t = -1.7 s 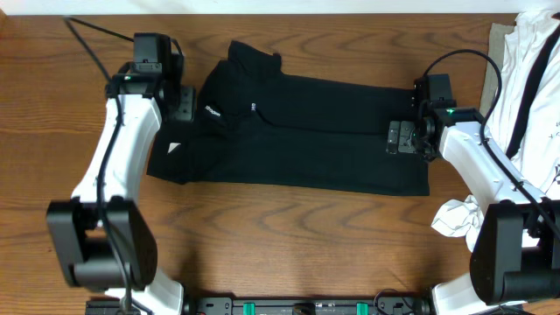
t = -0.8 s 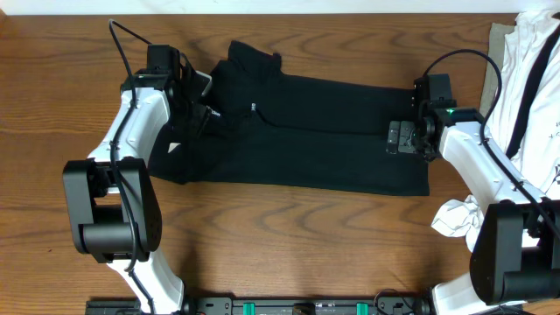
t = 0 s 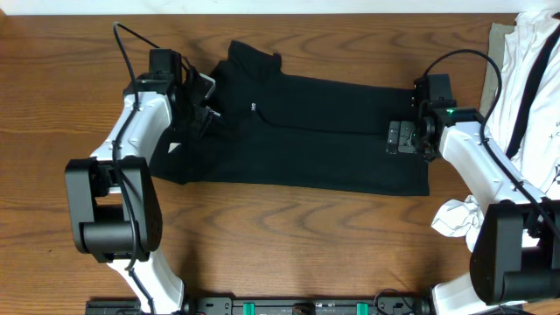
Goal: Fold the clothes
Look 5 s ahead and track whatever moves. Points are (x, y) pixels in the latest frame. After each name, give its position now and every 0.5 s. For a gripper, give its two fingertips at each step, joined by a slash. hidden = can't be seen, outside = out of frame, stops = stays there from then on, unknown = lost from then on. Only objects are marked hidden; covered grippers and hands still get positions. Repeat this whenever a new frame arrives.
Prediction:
robot's left gripper: (186, 115)/(206, 126) (192, 110)/(212, 121) (189, 119)/(207, 132) (191, 118)/(210, 130) (194, 107)/(213, 118) (192, 89)/(214, 97) (187, 91)/(209, 91) (205, 114)/(221, 108) (225, 121)/(239, 114) (224, 120)/(235, 112) (228, 121)/(233, 116)

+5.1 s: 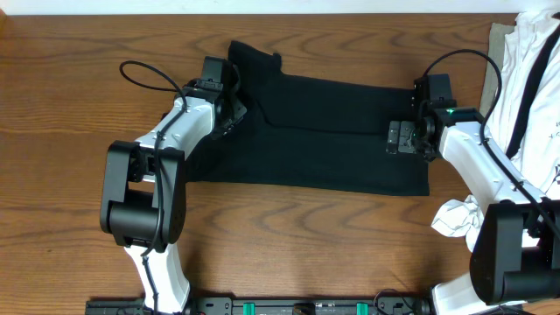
robot's left gripper: (228, 120)/(233, 116) (230, 105)/(235, 101) (238, 98)/(243, 94) (209, 101)/(210, 100) (217, 118)/(218, 118) (221, 114)/(222, 113) (233, 103)/(234, 102) (232, 96)/(233, 96) (227, 111)/(227, 111) (237, 110)/(237, 109) (252, 104)/(253, 104)

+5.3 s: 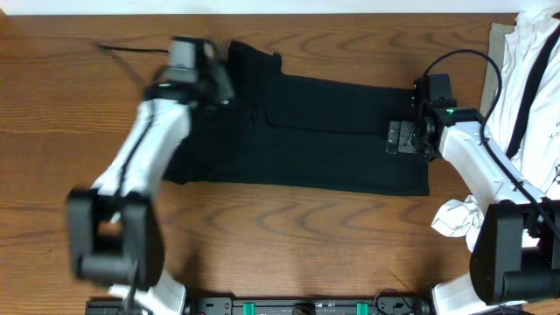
black t-shirt: (290, 132) (290, 132) (290, 132) (290, 133) (291, 135) (292, 142) (292, 150) stops
robot's left gripper: (216, 83)/(220, 81) (177, 130)/(187, 126) (160, 157)/(186, 147) (163, 174)/(187, 166) (164, 191)/(187, 183) (165, 217)/(186, 209) (161, 214)/(181, 206) (163, 107)/(192, 96) (201, 58)/(231, 52) (205, 57)/(234, 52) (208, 65)/(235, 59)
robot's right gripper: (397, 142)/(440, 147) (397, 142)/(440, 147) (386, 149)/(427, 153) (398, 173)/(433, 178) (396, 184)/(432, 192) (409, 186)/(446, 199) (410, 187)/(450, 199) (414, 143)/(452, 153) (404, 83)/(445, 91) (399, 85)/(434, 88) (400, 84)/(432, 87)

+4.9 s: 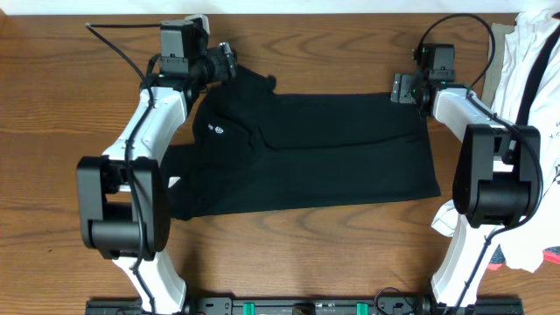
black t-shirt: (293, 151) (293, 151) (293, 151) (293, 151) (293, 151) (293, 151) (293, 150) (294, 150) (294, 152) (293, 160) (290, 170)
robot's left gripper: (206, 59)/(234, 54) (212, 78)/(237, 73) (213, 77)/(236, 72) (208, 70)/(233, 68) (211, 76)/(234, 76) (219, 74)/(234, 75) (228, 75)/(229, 75) (210, 69)/(211, 69) (204, 79)/(205, 79) (203, 100)/(204, 100) (195, 144)/(196, 144)
robot's right gripper: (400, 85)/(433, 87) (403, 91)/(425, 94) (408, 92)/(418, 94) (407, 91)/(419, 93) (407, 91)/(419, 93) (407, 91)/(419, 93) (413, 87)/(413, 87) (407, 88)/(407, 88) (408, 85)/(408, 85) (408, 97)/(408, 97) (411, 133)/(411, 133)

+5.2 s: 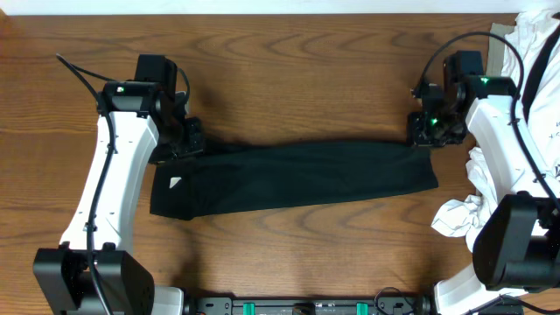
robot's left gripper: (191, 153)/(192, 153) (185, 184)/(186, 184) (182, 192)/(183, 192) (171, 196)/(189, 193) (164, 168)/(190, 163) (187, 162)/(191, 161) (193, 167)/(198, 166) (195, 169)/(199, 168) (195, 167)/(199, 166) stops
robot's right gripper: (412, 143)/(412, 143) (418, 164)/(418, 164) (422, 160)/(422, 160) (415, 170)/(422, 170) (409, 147)/(426, 148) (364, 142)/(371, 141) (341, 162)/(345, 161) (338, 171)/(340, 171) (341, 199)/(343, 199) (344, 203)/(345, 203) (362, 167)/(363, 167)

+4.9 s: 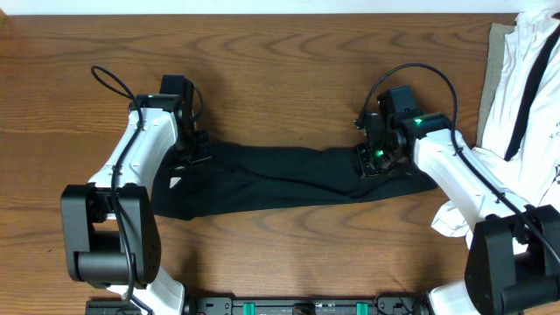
robot's right gripper: (358, 168)/(360, 168) (370, 165)/(372, 165) (371, 200)/(371, 200) (369, 188)/(369, 188) (377, 187)/(378, 187) (384, 210)/(384, 210) (390, 178)/(394, 178) (392, 189)/(392, 189) (415, 215)/(415, 215) (417, 176)/(417, 176) (443, 166)/(443, 166)

